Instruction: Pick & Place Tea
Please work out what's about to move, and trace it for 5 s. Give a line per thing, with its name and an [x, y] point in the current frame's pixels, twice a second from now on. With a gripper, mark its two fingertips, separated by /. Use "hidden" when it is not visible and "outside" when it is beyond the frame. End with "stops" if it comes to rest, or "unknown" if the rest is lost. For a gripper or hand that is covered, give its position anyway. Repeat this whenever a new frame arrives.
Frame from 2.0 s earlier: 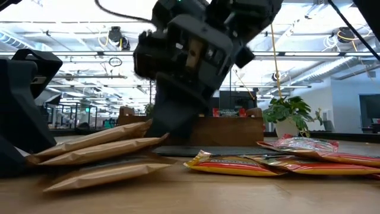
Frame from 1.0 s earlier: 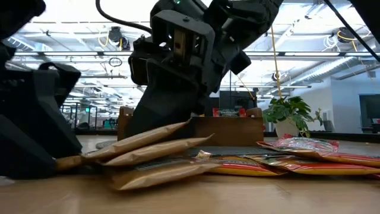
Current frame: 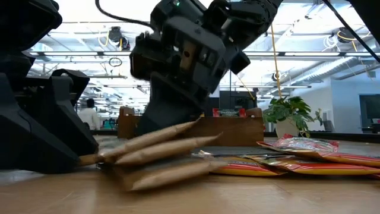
tan vanilla cinnamon tea packet: [118, 152] [105, 110] [131, 49] [139, 76] [147, 102] [152, 118] [154, 122] stops
tan tea packet: [145, 140] [154, 147] stops
tan tea packet: [166, 150] [148, 169] stops
tan tea packet: [172, 172] [151, 184] stops
robot's left gripper: [100, 179]/[82, 197] [34, 93]/outside [21, 104]/outside [22, 106]/outside [20, 106]/outside [31, 105]/[4, 111] [35, 109]/[11, 117] [101, 105]/[85, 106] [221, 38]/[221, 35] [199, 72]/[195, 75] [160, 21]/[156, 21]
robot's right gripper: [135, 144]/[135, 144] [133, 93]/[133, 93] [149, 38]/[149, 38] [161, 81]/[161, 81] [161, 101]/[161, 101] [163, 106]/[164, 106] [170, 85]/[172, 85] [251, 26]/[251, 26] [289, 48]/[289, 49] [283, 31]/[283, 31] [288, 27]/[288, 27]

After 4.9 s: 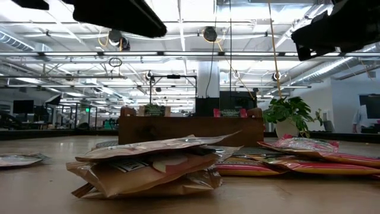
red strawberry tea packet: [303, 144] [303, 144] [303, 144] [303, 144] [303, 144] [303, 144] [304, 145] [305, 145] [316, 144] [325, 141] [323, 137]
robot's left gripper: [172, 36]/[167, 39] outside [151, 37]/[145, 34] [263, 75]/[262, 77] [307, 102]/[311, 106] [300, 114]/[303, 119] [293, 130]/[297, 135] [291, 134]/[295, 140] [294, 141]/[298, 147] [297, 136]/[302, 142] [298, 130]/[302, 135]
robot's right gripper: [290, 30]/[290, 30] [297, 8]/[297, 8] [314, 56]/[314, 56] [325, 79]/[325, 79] [333, 116]/[332, 117] [331, 121]/[329, 132] [330, 126]/[328, 139] [330, 130]/[327, 144] [352, 146]/[352, 158] [361, 152]/[360, 159] [339, 136]/[339, 136]

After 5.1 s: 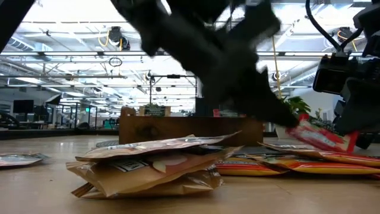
red strawberry tea packet: [322, 136] [289, 89] [251, 68] [230, 94] [229, 106] [230, 119] [230, 123] [229, 125] [229, 125] [229, 125] [229, 129]
robot's left gripper: [294, 116]/[297, 120] [199, 55]/[197, 56] [146, 70]/[145, 71] [149, 72]/[149, 72] [149, 73]/[148, 73] [149, 72]/[148, 73] [149, 72]/[148, 73] [149, 72]/[148, 73] [153, 69]/[152, 69] stops
robot's right gripper: [337, 132]/[337, 132] [301, 73]/[301, 73] [257, 58]/[257, 58] [234, 83]/[234, 83] [240, 94]/[240, 94] [237, 104]/[237, 104] [235, 111]/[235, 111] [230, 102]/[229, 101] [219, 84]/[219, 83] [226, 106]/[226, 106] [222, 102]/[222, 102]

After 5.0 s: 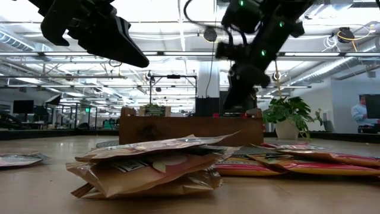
orange mango tea packet: [331, 157] [331, 157] [321, 157] [310, 157] [291, 155] [291, 155] [271, 158] [242, 158] [234, 156] [231, 154] [226, 142]
tan tea packet: [154, 147] [154, 147] [149, 148] [144, 148] [141, 149] [141, 149] [118, 148] [80, 155] [70, 157] [69, 157] [65, 158]
tan tea packet: [148, 169] [148, 169] [144, 169] [140, 169] [137, 169] [137, 169] [117, 167] [87, 171] [79, 172] [78, 172] [71, 175]
tan tea packet: [151, 184] [151, 184] [148, 184] [144, 185] [142, 185] [142, 185] [129, 180] [108, 179] [102, 179] [101, 179] [95, 180]
orange mango tea packet: [236, 165] [236, 165] [232, 166] [229, 166] [226, 166] [226, 166] [206, 166] [171, 165] [162, 165] [160, 165] [157, 165]
orange mango tea packet: [321, 166] [321, 166] [316, 167] [312, 167] [302, 165] [300, 165] [274, 167] [238, 168] [228, 167] [224, 166] [228, 163]
robot's left gripper: [152, 69]/[152, 70] [192, 76]/[190, 76] [247, 96]/[246, 96] [239, 108]/[239, 109] [233, 115]/[233, 115] [233, 118]/[234, 117] [223, 126]/[232, 120] [194, 148]/[204, 145] [194, 164]/[203, 159] [199, 163]/[205, 160] [207, 145]/[208, 144]
robot's right gripper: [222, 102]/[222, 102] [253, 50]/[250, 53] [370, 83]/[363, 85] [308, 151]/[308, 151] [265, 140]/[265, 140] [310, 133]/[309, 133] [297, 168]/[296, 168] [281, 196]/[281, 196] [278, 196]/[277, 196] [275, 192]/[274, 192] [261, 162]/[259, 162]

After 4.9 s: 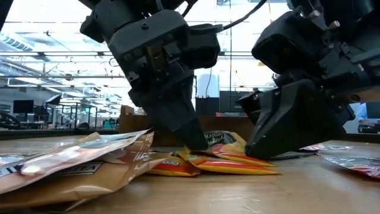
orange mango tea packet: [227, 149] [220, 116] [217, 95] [220, 94] [212, 90] [201, 85] [195, 89] [193, 106] [191, 117] [191, 123] [191, 128]
robot's left gripper: [206, 154]/[207, 154] [199, 97]/[199, 97] [199, 89]/[199, 89] [203, 87]/[203, 87] [201, 81]/[201, 83] [145, 41]/[143, 41] [114, 68]/[113, 72] stops
robot's right gripper: [264, 178]/[263, 178] [249, 37]/[237, 49] [232, 64]/[226, 81] [225, 67]/[221, 78] [213, 69]/[213, 69] [195, 55]/[195, 55] [201, 68]/[201, 68] [197, 91]/[197, 91] [199, 105]/[199, 105] [198, 102]/[199, 106] [199, 66]/[200, 71]

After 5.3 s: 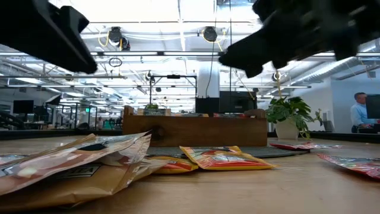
tan tea packet: [64, 159] [64, 159] [64, 159] [84, 159] [110, 156] [114, 155] [115, 155] [120, 148] [142, 117] [159, 92] hidden
tan tea packet: [68, 177] [68, 177] [68, 177] [89, 173] [119, 166] [124, 165] [124, 165] [125, 164] [128, 162] [131, 160] [131, 160]
tan tea packet: [92, 181] [92, 181] [92, 181] [126, 175] [154, 167] [160, 165] [162, 164] [164, 163] [166, 163] stops
orange mango tea packet: [156, 164] [156, 164] [156, 164] [166, 159] [176, 154] [177, 153] stops
orange mango tea packet: [226, 159] [226, 159] [226, 159] [236, 155] [251, 155] [255, 156] stops
robot's left gripper: [102, 81]/[90, 81] [28, 111]/outside [33, 173]/outside [123, 168]/[101, 173] [135, 164]/[123, 170] [136, 164]/[125, 170] [143, 161]/[135, 166] [143, 161]/[135, 166] [160, 140]/[153, 144] [160, 29]/[155, 12] outside
robot's right gripper: [225, 49]/[219, 57] [215, 75]/[208, 80] [187, 100]/[182, 106] [196, 114]/[189, 129] [196, 108]/[189, 125] [206, 137]/[192, 129] [195, 141]/[182, 125] [172, 146]/[166, 135] [170, 132]/[170, 132] [199, 44]/[199, 44] outside

